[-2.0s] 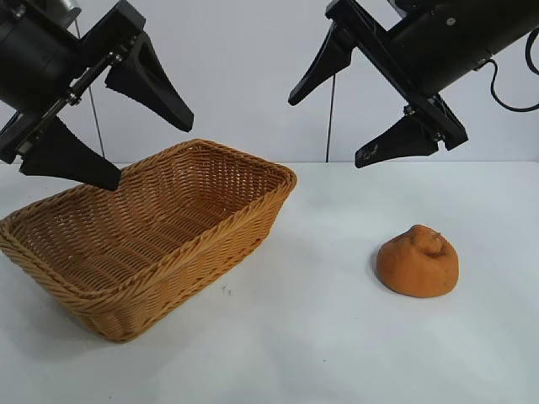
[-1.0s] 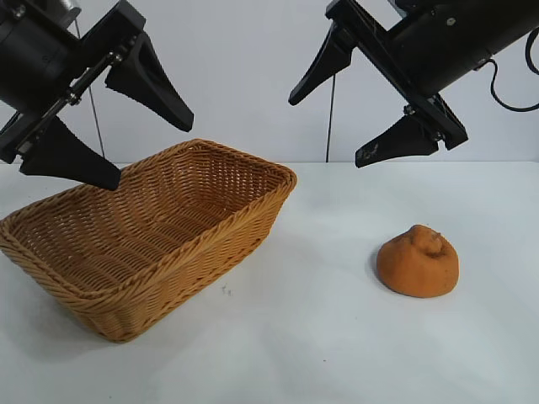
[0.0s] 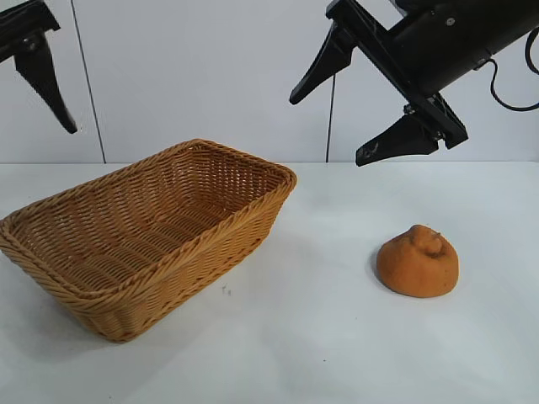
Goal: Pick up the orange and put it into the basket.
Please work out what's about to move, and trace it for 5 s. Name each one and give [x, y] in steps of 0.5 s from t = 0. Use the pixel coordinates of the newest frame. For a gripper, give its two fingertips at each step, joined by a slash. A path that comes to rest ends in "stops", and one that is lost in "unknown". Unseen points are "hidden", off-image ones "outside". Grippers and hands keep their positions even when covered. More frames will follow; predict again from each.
wicker basket: [148, 237] [148, 237] [148, 237] [150, 236] [166, 236] [172, 230] [186, 179] [194, 199] [198, 221] [200, 241] [200, 243]
left gripper: [74, 131]/[0, 168] [79, 200]/[4, 241] [120, 255]/[33, 315] [98, 271]/[16, 328] [77, 282]/[58, 305] [76, 271]/[59, 288] [87, 205]/[58, 201] [95, 216]/[61, 205] [99, 232]/[64, 219] [106, 245]/[64, 233] outside

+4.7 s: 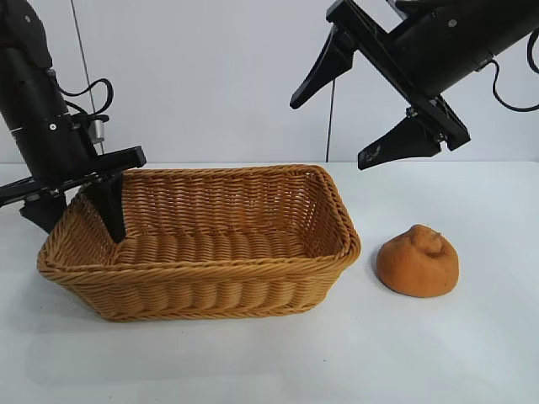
soft toy orange: [418, 263] [418, 263] [418, 263] [418, 263] [418, 263] [418, 263] [418, 263] [418, 263] [418, 262] [418, 258] [422, 194]
right gripper: [292, 107]/[360, 165] [293, 107]/[360, 165] [293, 108]/[360, 166] [293, 107]/[361, 165] [295, 106]/[363, 161] [297, 105]/[366, 158] [336, 105]/[412, 144] [414, 117]/[498, 147] [394, 198]/[470, 226] [399, 247]/[451, 258] [414, 184]/[444, 178]

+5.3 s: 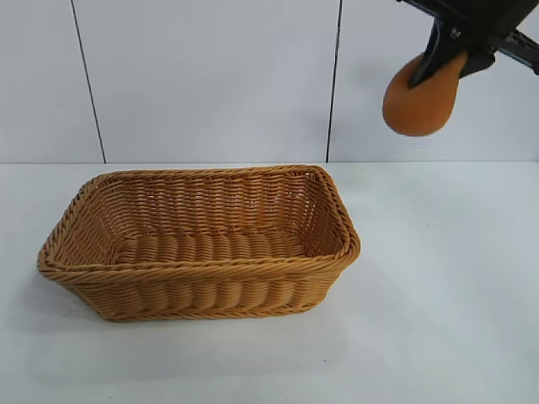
soft toy orange: [421, 95] [309, 107] [224, 181] [191, 222] [201, 240] stops
right gripper: [411, 87]/[446, 80] [298, 100]/[335, 90] [215, 176]/[248, 167] [176, 218]/[215, 211] [161, 156]/[245, 164] [262, 134]/[347, 132] [442, 116]/[521, 120] [502, 157]/[537, 160] outside outside outside

